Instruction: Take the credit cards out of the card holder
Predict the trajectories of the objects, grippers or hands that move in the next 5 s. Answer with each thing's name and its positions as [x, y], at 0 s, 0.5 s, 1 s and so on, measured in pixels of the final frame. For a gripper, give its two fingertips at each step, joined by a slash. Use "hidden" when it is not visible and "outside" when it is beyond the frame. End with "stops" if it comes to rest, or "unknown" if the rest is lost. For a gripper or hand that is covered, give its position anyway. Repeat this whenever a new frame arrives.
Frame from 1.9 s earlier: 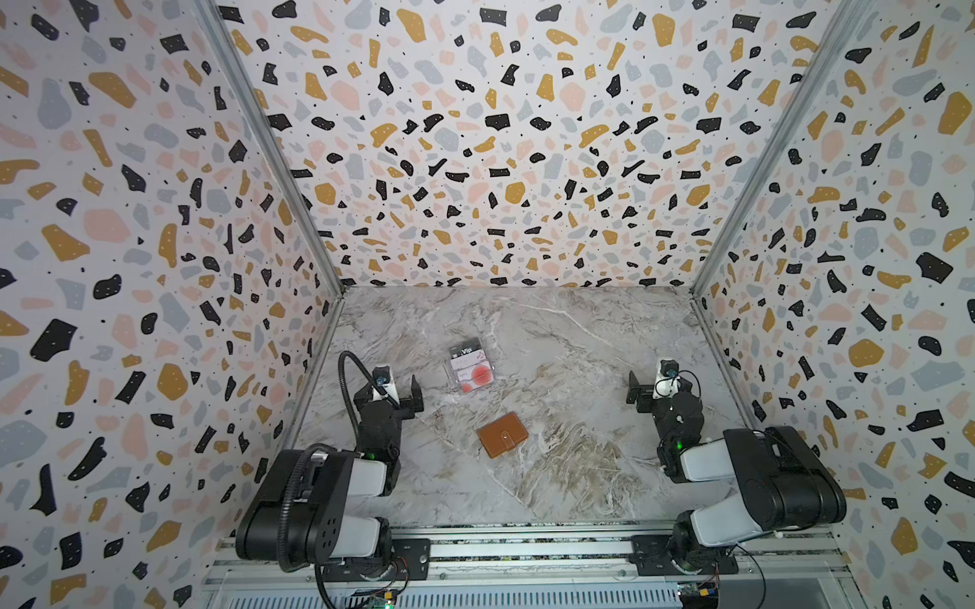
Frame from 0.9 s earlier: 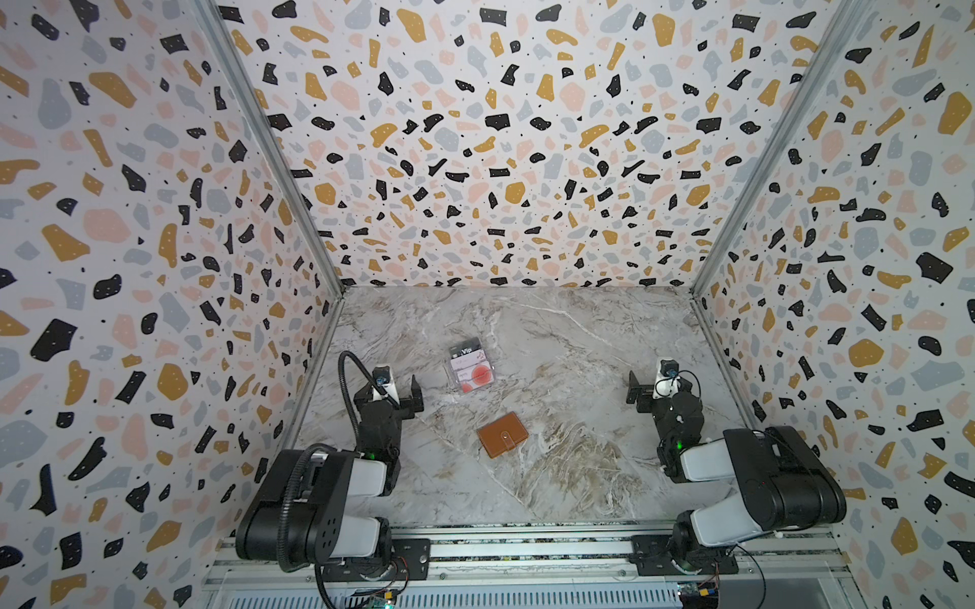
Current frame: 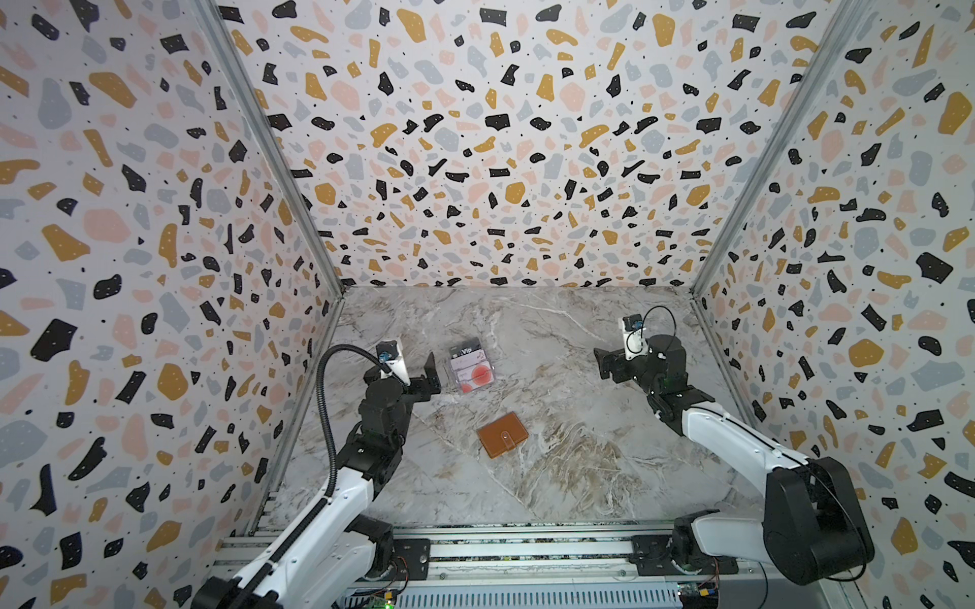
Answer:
brown leather card holder: [503, 434] [503, 434] [503, 434] [505, 435] [504, 436] [504, 439] [506, 442] [507, 442] [507, 440] [510, 423] [513, 407]
robot's left gripper: [389, 359]/[430, 355] [456, 415]/[478, 418] [468, 438]/[481, 442] [485, 453]/[495, 458] [490, 454]/[496, 457] [478, 441]/[483, 443] [478, 428]/[488, 430] [488, 439]/[496, 441] [486, 450]/[493, 452] [490, 447]/[497, 448] [487, 430]/[503, 431]
robot's right gripper: [596, 350]/[629, 341] [538, 393]/[555, 378] [508, 397]/[518, 386] [502, 411]/[509, 402] [504, 418]/[508, 412] [517, 441]/[521, 436] [522, 433]/[533, 428] [517, 439]/[527, 436] [512, 440]/[520, 439] [511, 437]/[514, 437] [520, 412]/[522, 411]

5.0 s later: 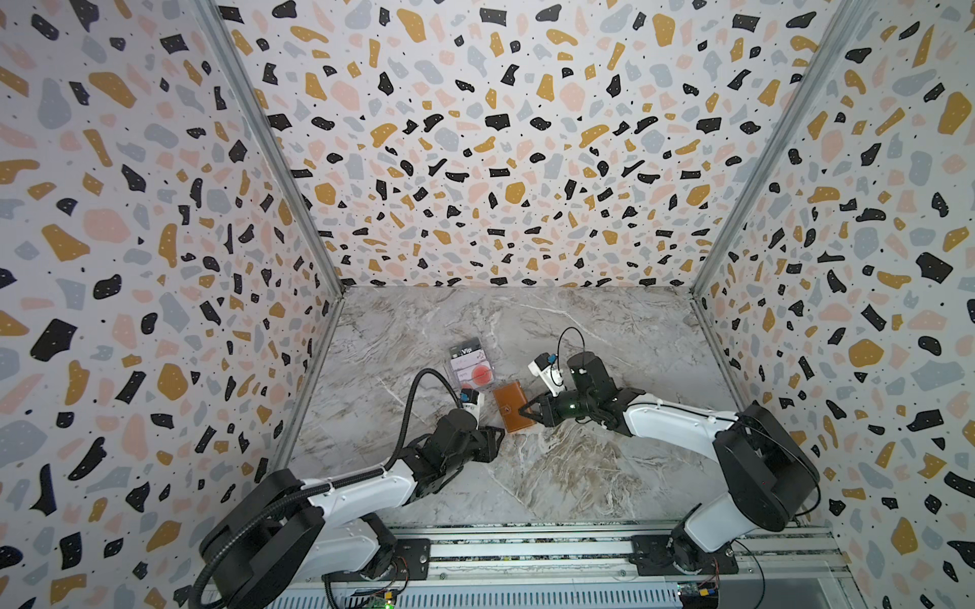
brown leather card holder: [513, 407] [519, 399] [519, 399] [518, 399] [519, 399] [521, 399] [532, 393] [546, 389] [553, 386] stops
robot's left gripper: [487, 430]/[503, 431] [497, 405]/[509, 405] [508, 402]/[518, 402] [508, 403]/[516, 402] [510, 401]/[512, 401] [512, 401]/[512, 401] [511, 398]/[511, 398] [505, 398]/[508, 398] [512, 401]/[521, 403] [528, 398]/[536, 403] [525, 395]/[538, 406]
robot's right gripper: [520, 412]/[522, 411] [525, 405]/[528, 404] [522, 404]/[525, 403] [522, 406]/[525, 404] [523, 406]/[526, 404] [525, 406]/[528, 403] [539, 398]/[542, 397] [551, 397]/[553, 395] [563, 394]/[563, 393] stops

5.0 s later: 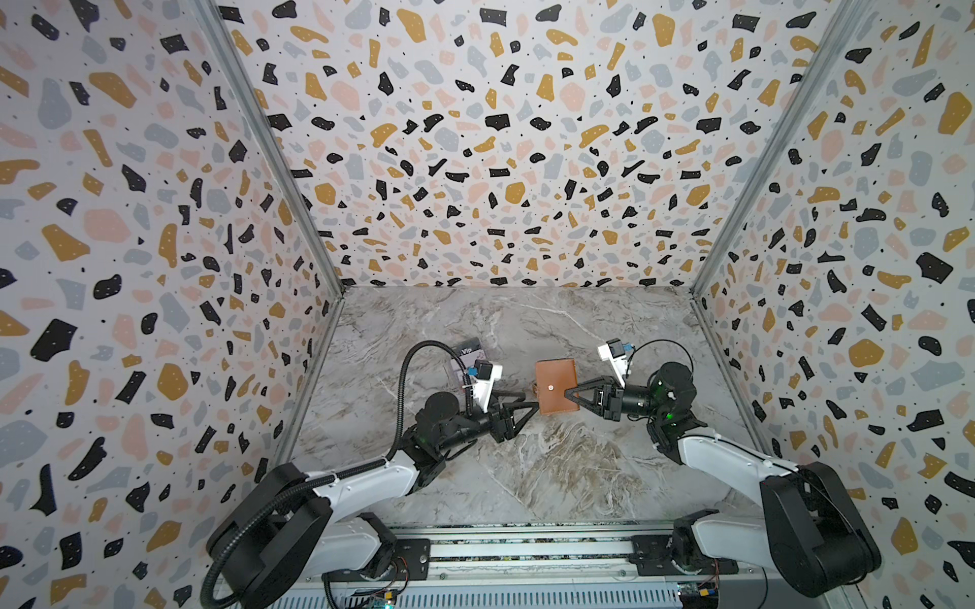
brown leather card holder: [556, 385] [554, 385] [554, 386] [557, 387] [559, 389] [557, 390] [553, 391] [547, 388] [540, 384] [530, 382] [528, 384]
robot's left gripper: [525, 395]/[538, 406] [532, 399]/[545, 414] [525, 390]/[541, 398] [530, 384]/[538, 388] [527, 385]/[532, 390] [531, 388]/[535, 392] [533, 390]/[534, 390] [535, 392]/[535, 392] [533, 389]/[534, 390] [513, 379]/[514, 379] [511, 381]/[511, 381]
robot's right gripper: [565, 392]/[565, 390] [564, 392]/[564, 390] [561, 395]/[561, 393] [566, 395]/[565, 394] [568, 394]/[567, 392] [565, 396]/[564, 395] [561, 396]/[560, 395] [559, 400]/[557, 399] [553, 379]/[557, 369] [536, 384]/[555, 372] [529, 392]/[546, 381]

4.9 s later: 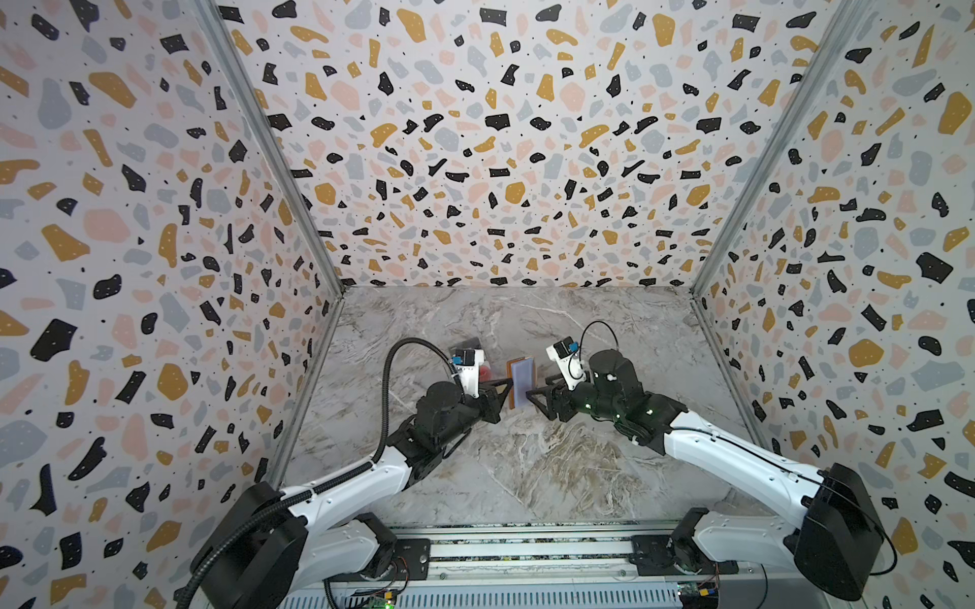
brown leather card holder: [527, 384] [536, 387] [547, 402] [537, 423] [528, 428] [523, 429] stops
robot's left gripper: [510, 381]/[511, 381] [514, 383]/[515, 383] [521, 394]/[522, 395] [510, 419]/[511, 419] [502, 426]/[503, 426] [494, 430]/[495, 430] [476, 433]/[487, 433] [489, 417]/[496, 418] [490, 438]/[494, 438] stops
robot's right gripper: [528, 393]/[546, 381] [548, 384]/[554, 381] [561, 400]/[564, 398] [558, 418]/[561, 417] [548, 418]/[553, 416] [548, 425]/[553, 423] [547, 426]/[552, 424] [546, 426]/[551, 424] [527, 408]/[536, 403] [505, 443]/[521, 429] [503, 442]/[520, 427]

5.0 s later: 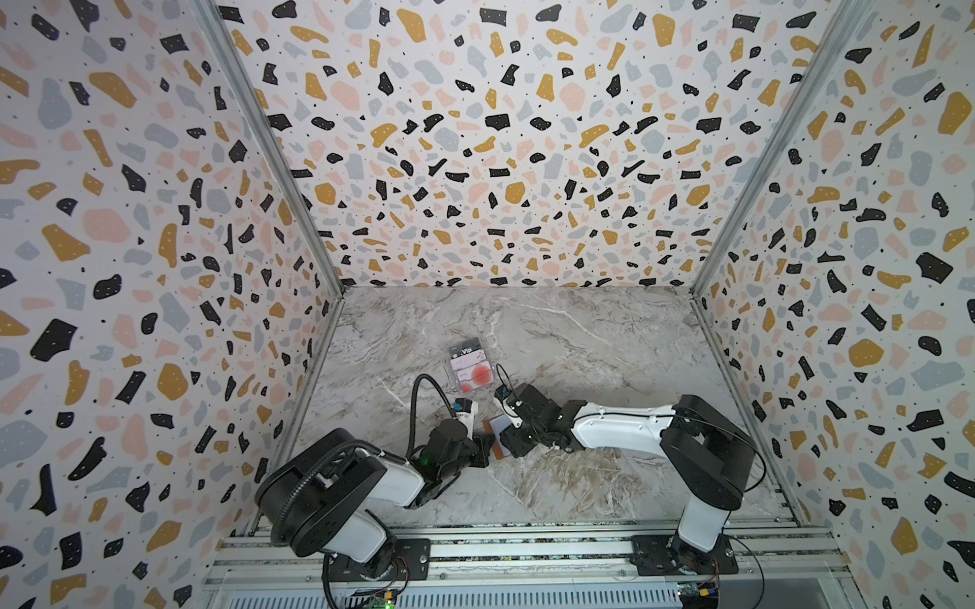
robot's right gripper: [503, 441]/[520, 427] [505, 441]/[521, 427] [509, 436]/[523, 425] [530, 425]/[545, 414] [553, 410]/[569, 402] [522, 423]/[533, 415] [529, 422]/[539, 417] [539, 423]/[548, 419] [542, 431]/[553, 427] [526, 421]/[538, 417] [521, 427]/[531, 426]

